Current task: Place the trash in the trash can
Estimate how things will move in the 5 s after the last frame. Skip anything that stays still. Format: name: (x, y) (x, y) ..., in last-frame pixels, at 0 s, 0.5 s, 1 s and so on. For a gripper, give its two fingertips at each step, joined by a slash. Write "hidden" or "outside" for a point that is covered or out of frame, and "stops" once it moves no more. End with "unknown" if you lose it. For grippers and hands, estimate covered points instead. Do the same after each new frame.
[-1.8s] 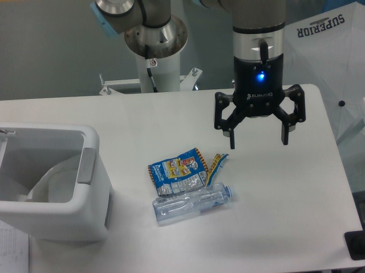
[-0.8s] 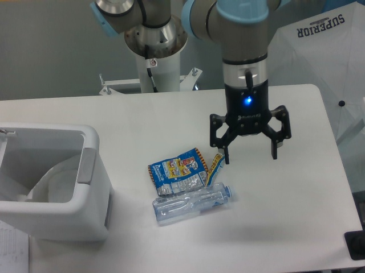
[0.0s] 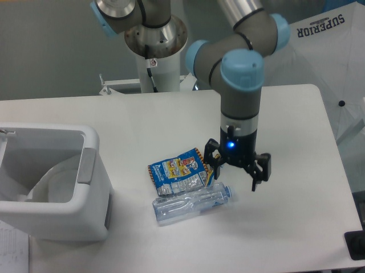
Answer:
clear plastic bottle: (192, 204) (192, 204) (192, 204) (192, 204) (192, 204) (192, 205) (192, 206) (193, 210) (197, 214) (198, 226) (180, 229)
blue snack wrapper: (182, 172) (182, 172) (182, 172) (182, 172) (182, 172) (182, 172) (182, 172) (182, 172) (178, 170) (175, 169) (175, 169)
gripper: (253, 189)/(218, 178) (239, 195)/(212, 177) (227, 198)/(205, 177) (221, 199)/(200, 178) (218, 203)/(197, 182) (217, 206)/(196, 185) (215, 208)/(194, 187) (213, 210)/(195, 194) (212, 208)/(198, 195) (223, 219)/(205, 208) (203, 230)/(177, 220)

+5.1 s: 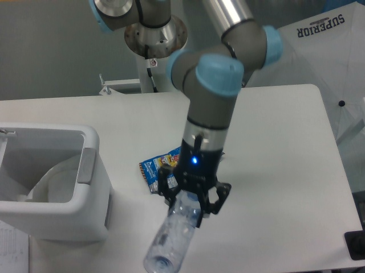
clear plastic bottle: (176, 228) (111, 197) (59, 185) (26, 178) (19, 178) (14, 178) (13, 176) (42, 196) (39, 200) (25, 201) (20, 201)
gripper: (197, 225)/(169, 215) (135, 190)/(103, 180) (84, 173)/(51, 160) (54, 178)/(24, 163) (51, 178)/(22, 163) (37, 184)/(8, 169) (39, 177)/(10, 161) (43, 176)/(13, 159) (50, 167)/(9, 145) (162, 159)/(114, 148) (225, 165)/(183, 161)

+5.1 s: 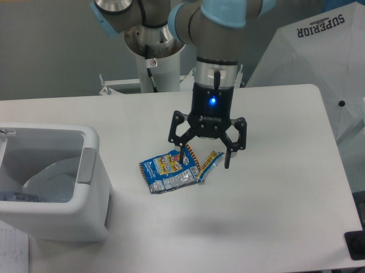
blue snack wrapper: (175, 169) (175, 169) (175, 169) (175, 169) (175, 169) (175, 169) (175, 169) (175, 169) (176, 169) (191, 174) (219, 184)
gripper: (227, 167)/(185, 162) (224, 167)/(189, 159) (226, 166)/(199, 153) (226, 164)/(204, 147) (226, 158)/(207, 140) (225, 160)/(206, 143) (224, 160)/(207, 146) (219, 157)/(212, 150) (223, 157)/(220, 155) (226, 170)/(222, 168) (230, 166)/(224, 165)

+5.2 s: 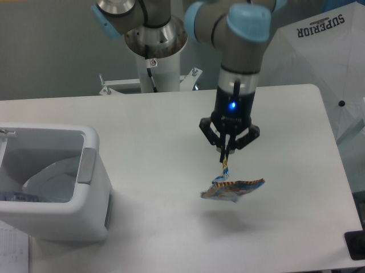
blue snack wrapper: (230, 187) (205, 173) (181, 144) (102, 125) (59, 113) (42, 131) (37, 159) (48, 190) (55, 198) (59, 195) (61, 197)
gripper: (226, 161)/(220, 160) (217, 139)/(210, 138) (175, 92)/(167, 90) (73, 64)/(64, 60) (10, 68)/(1, 63) (12, 92)/(5, 88) (21, 119)/(14, 115) (41, 162)/(34, 159) (45, 175)/(29, 168) (70, 170)/(26, 152) (124, 165)/(75, 152)

